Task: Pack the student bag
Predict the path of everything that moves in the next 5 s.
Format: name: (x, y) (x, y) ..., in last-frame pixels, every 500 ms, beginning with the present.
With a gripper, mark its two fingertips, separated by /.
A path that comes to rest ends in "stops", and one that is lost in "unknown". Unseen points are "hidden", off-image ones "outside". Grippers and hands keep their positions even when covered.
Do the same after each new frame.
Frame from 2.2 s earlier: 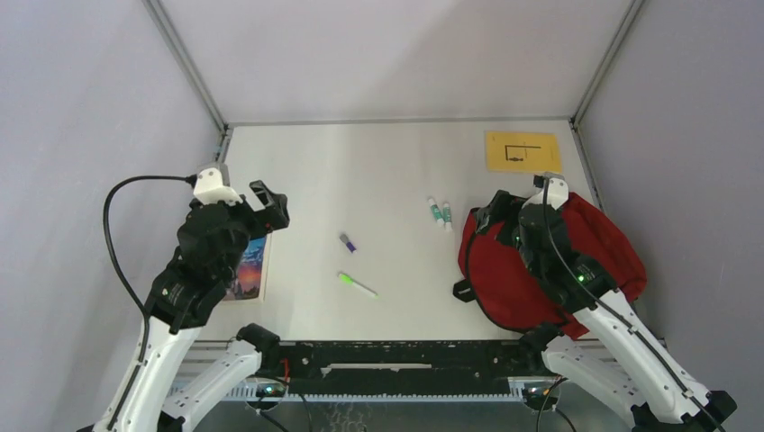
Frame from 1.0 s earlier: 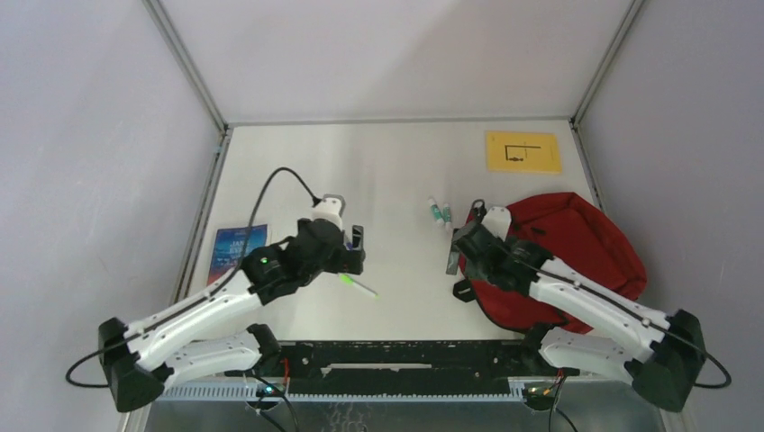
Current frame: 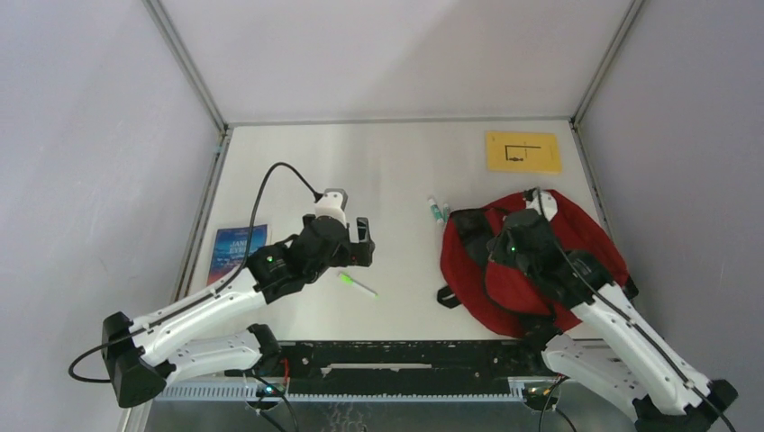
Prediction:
red backpack: (530, 264) (521, 264) (512, 265) (511, 265) (530, 259) stops
Jane Eyre paperback book: (236, 263) (236, 263) (236, 263) (236, 263) (236, 263) (236, 263) (236, 263) (236, 263) (236, 263) (235, 265) (265, 250)
robot's left gripper: (338, 241)/(372, 244) (352, 242)/(385, 245) (388, 259)/(419, 261) (427, 253)/(448, 255) (471, 227)/(471, 227) (438, 207)/(467, 215) (295, 202)/(326, 193) (246, 245)/(277, 234) (248, 258)/(273, 250) (256, 249)/(256, 249) (300, 221)/(300, 221)
robot's right gripper: (491, 245)/(491, 245) (492, 243)/(492, 243) (500, 238)/(500, 238) (530, 246)/(530, 246) (531, 243)/(531, 243) (524, 240)/(524, 240) (517, 235)/(517, 235) (502, 246)/(520, 262) stops

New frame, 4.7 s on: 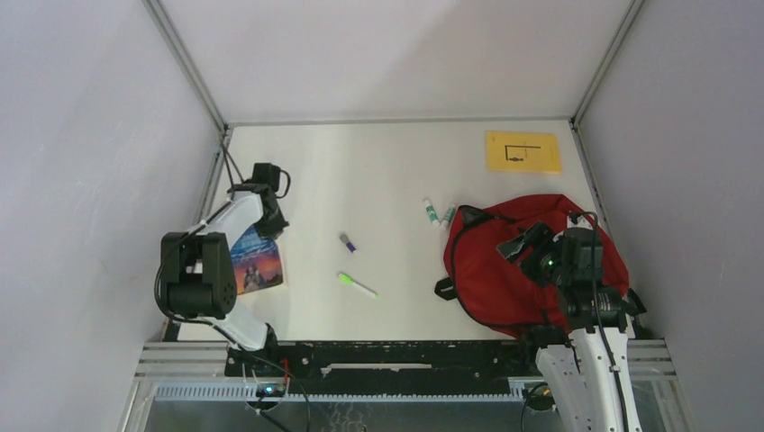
Jane Eyre paperback book: (252, 259) (277, 242) (292, 232) (292, 232) (292, 232) (292, 232) (289, 232) (290, 233) (304, 232) (289, 238) (286, 240)
robot's left gripper: (274, 238)/(274, 238) (307, 210)/(307, 210) (285, 217)/(317, 214) (296, 223)/(321, 222) (293, 222)/(318, 220) (301, 224)/(316, 223) (310, 220)/(310, 220) (305, 216)/(305, 216) (295, 206)/(295, 206) (273, 214)/(295, 213) (295, 230)/(322, 226)

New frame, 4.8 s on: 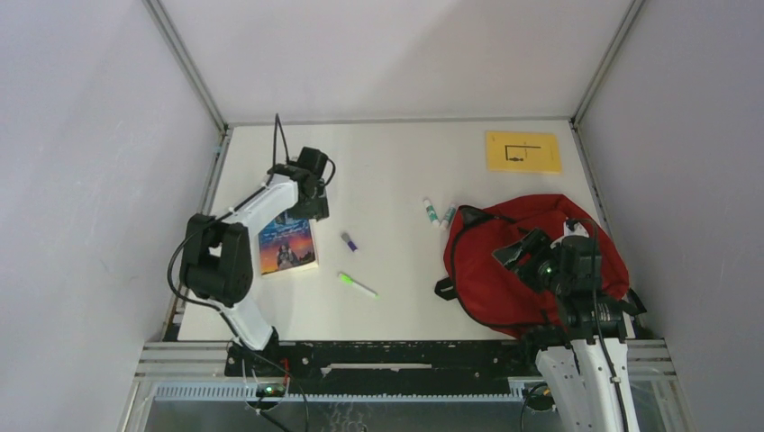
robot's left gripper: (286, 222)/(314, 219) (297, 232)/(323, 227) (297, 231)/(321, 227) (288, 233)/(314, 230) (293, 232)/(311, 230) (298, 225)/(298, 225) (277, 216)/(277, 216) (268, 213)/(268, 213) stops
robot's right gripper: (495, 253)/(512, 267) (494, 253)/(512, 267) (495, 253)/(512, 267) (494, 253)/(511, 267) (494, 253)/(511, 267) (495, 255)/(512, 268) (487, 249)/(503, 262) (374, 243)/(394, 246) (311, 235)/(328, 237) (307, 245)/(325, 246) (303, 237)/(322, 239)

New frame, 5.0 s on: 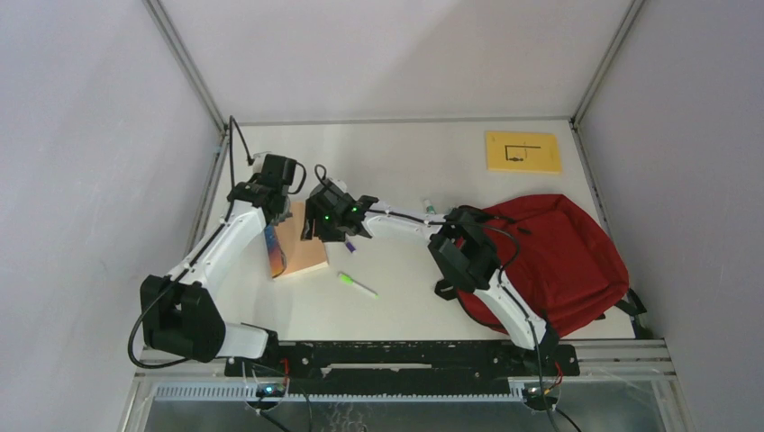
Jane Eyre paperback book: (295, 239) (288, 242) (281, 244) (275, 228) (301, 230) (319, 214) (341, 215) (366, 240) (376, 255) stops
green highlighter pen: (357, 284) (357, 284) (357, 284) (357, 284) (357, 284) (357, 284) (357, 284) (321, 309) (288, 331) stops
robot's left gripper: (268, 218)/(268, 218) (274, 221)/(274, 221) (268, 216)/(268, 216) (267, 185)/(267, 185) (268, 165)/(300, 159) (236, 190)/(274, 175) (301, 223)/(322, 205) (317, 207)/(329, 189) (303, 226)/(322, 207) (271, 268)/(296, 244) (260, 306)/(287, 283)
robot's right gripper: (303, 238)/(322, 239) (309, 242)/(309, 242) (301, 242)/(301, 242) (298, 220)/(298, 220) (316, 216)/(316, 216) (330, 197)/(330, 197) (351, 185)/(351, 185) (351, 172)/(351, 172) (370, 178)/(371, 179) (376, 234)/(389, 234) (377, 252)/(391, 251)

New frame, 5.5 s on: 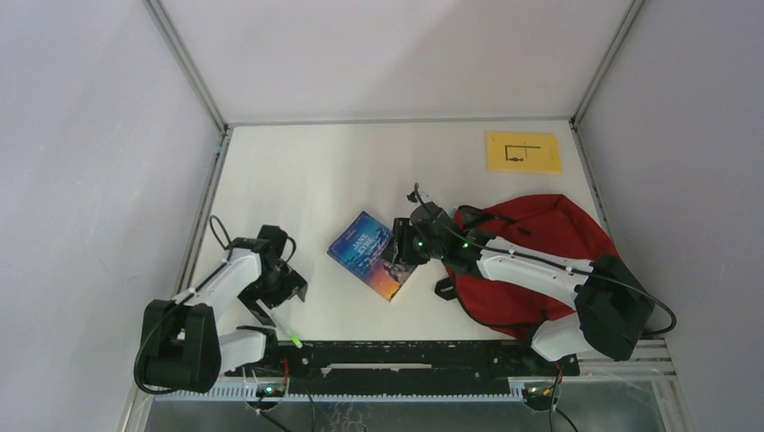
green highlighter pen: (286, 331) (298, 322) (315, 298) (316, 284) stops
robot's left gripper: (274, 324)/(300, 301) (287, 318)/(305, 300) (310, 286)/(311, 285) (287, 272)/(307, 255) (314, 258)/(343, 242) (336, 267)/(359, 249) (347, 266)/(364, 251) (348, 262)/(362, 251) (342, 267)/(364, 249) (343, 261)/(361, 245) (351, 256)/(356, 251)
robot's right gripper: (382, 256)/(395, 255) (382, 257)/(395, 257) (383, 257)/(396, 257) (386, 251)/(407, 251) (388, 237)/(412, 236) (388, 239)/(411, 239) (384, 239)/(406, 241) (382, 239)/(403, 242) (379, 238)/(399, 240) stops

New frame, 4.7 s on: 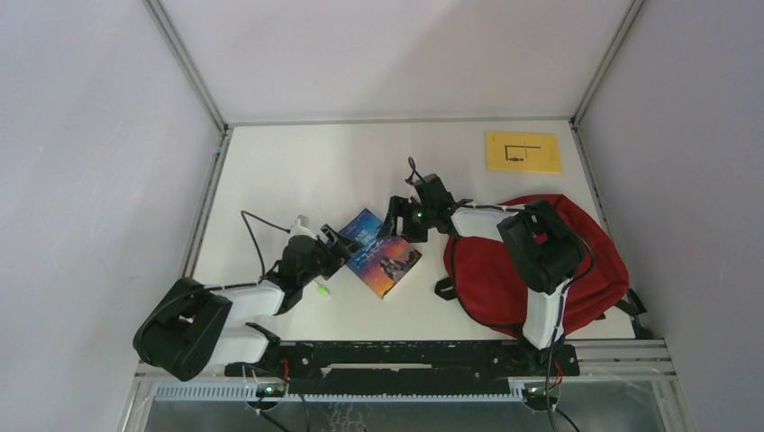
Jane Eyre paperback book: (375, 253) (376, 252) (376, 242) (378, 275) (376, 294) (380, 295) (397, 256) (400, 229) (395, 218) (383, 222) (375, 226)
robot's left gripper: (346, 259)/(361, 244) (352, 252)/(356, 248) (358, 231)/(364, 230) (369, 252)/(372, 256) (369, 280)/(370, 286) (368, 277)/(369, 284) (324, 199)/(348, 222) (330, 219)/(347, 216) (351, 220)/(353, 215) (353, 217)/(352, 216) (342, 217)/(344, 214)
robot's right gripper: (378, 237)/(397, 241) (377, 237)/(397, 240) (404, 209)/(430, 213) (403, 231)/(423, 216) (387, 284)/(393, 262) (394, 291)/(394, 285) (427, 240)/(430, 239) (429, 217)/(430, 219) (424, 213)/(423, 214) (414, 216)/(413, 217) (447, 229)/(474, 235)

